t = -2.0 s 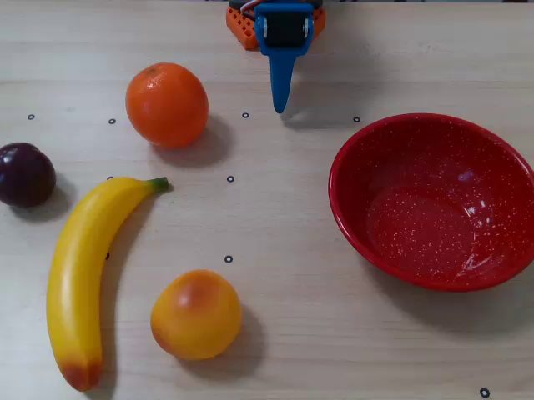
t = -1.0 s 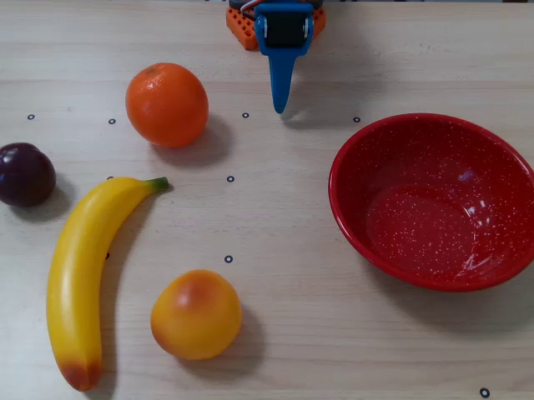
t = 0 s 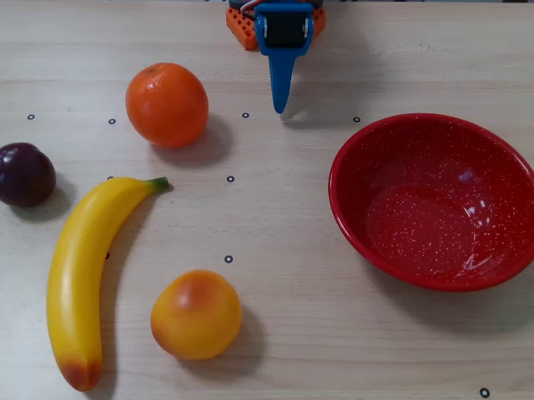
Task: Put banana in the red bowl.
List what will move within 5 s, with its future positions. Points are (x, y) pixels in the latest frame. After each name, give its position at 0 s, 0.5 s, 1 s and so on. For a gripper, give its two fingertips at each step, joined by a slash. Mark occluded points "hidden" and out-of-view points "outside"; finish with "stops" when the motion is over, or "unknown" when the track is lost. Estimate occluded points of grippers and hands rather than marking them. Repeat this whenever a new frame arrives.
blue robot gripper: (279, 111)/(279, 112) (277, 111)/(278, 112) (269, 109)/(270, 110) (262, 93)/(263, 93) (242, 92)/(243, 94) (208, 101)/(213, 105) (156, 124)/(177, 141) (103, 150)/(145, 178) (58, 187)/(137, 215) (48, 221)/(137, 242) (31, 237)/(118, 258)

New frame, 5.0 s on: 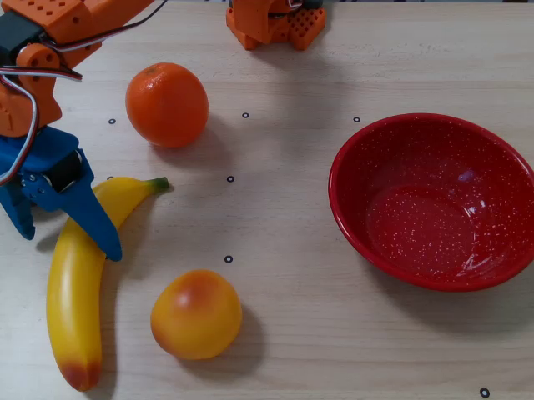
yellow banana: (86, 272) (86, 272) (86, 272) (82, 275) (84, 270) (94, 255) (95, 255) (97, 247) (108, 220) (121, 150) (157, 54)
blue robot gripper: (30, 238)/(117, 259) (42, 252)/(132, 271) (46, 269)/(128, 287) (44, 275)/(103, 296) (48, 270)/(103, 292) (61, 253)/(114, 277) (62, 251)/(112, 280) (65, 239)/(113, 271) (73, 210)/(126, 246) (87, 139)/(138, 180) (126, 44)/(176, 90)

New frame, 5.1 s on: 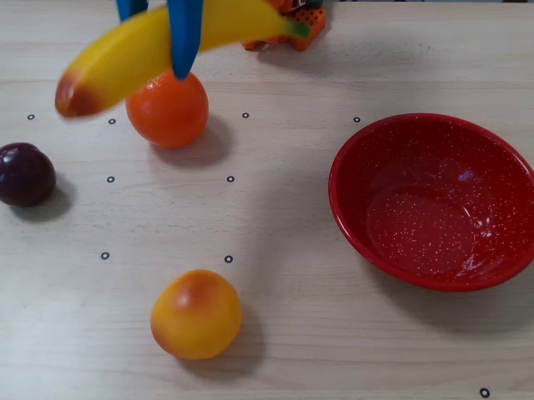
yellow banana: (162, 41) (179, 0) (250, 13) (363, 71) (420, 106) (448, 135) (439, 159) (438, 179) (431, 182) (425, 177) (425, 177)
red speckled bowl: (435, 202) (435, 202) (435, 202) (435, 202) (435, 202) (435, 202) (435, 203) (437, 210) (439, 218) stops
blue robot gripper: (132, 31)/(181, 78) (157, 0)/(205, 12) (211, 4)/(269, 47) (311, 78)/(383, 102) (376, 114)/(444, 128) (409, 141)/(473, 149) (400, 162)/(461, 170) (398, 188)/(460, 192) (392, 197)/(469, 193) (393, 190)/(493, 179) (411, 178)/(509, 167)

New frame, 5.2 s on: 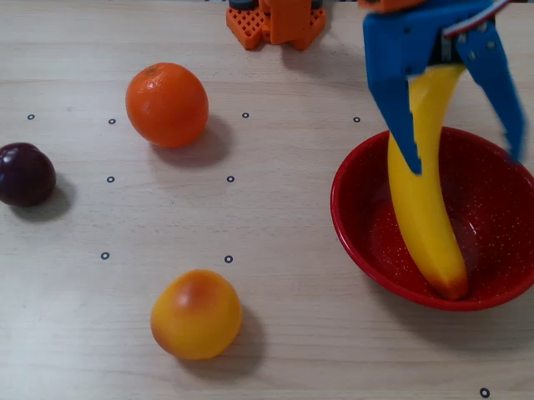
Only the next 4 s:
blue robot gripper: (418, 173)/(516, 162) (358, 124)/(384, 119) (309, 92)/(315, 90) (279, 84)/(281, 85) (276, 100)/(277, 101) (274, 105)/(275, 106) (273, 110)/(274, 111) stops

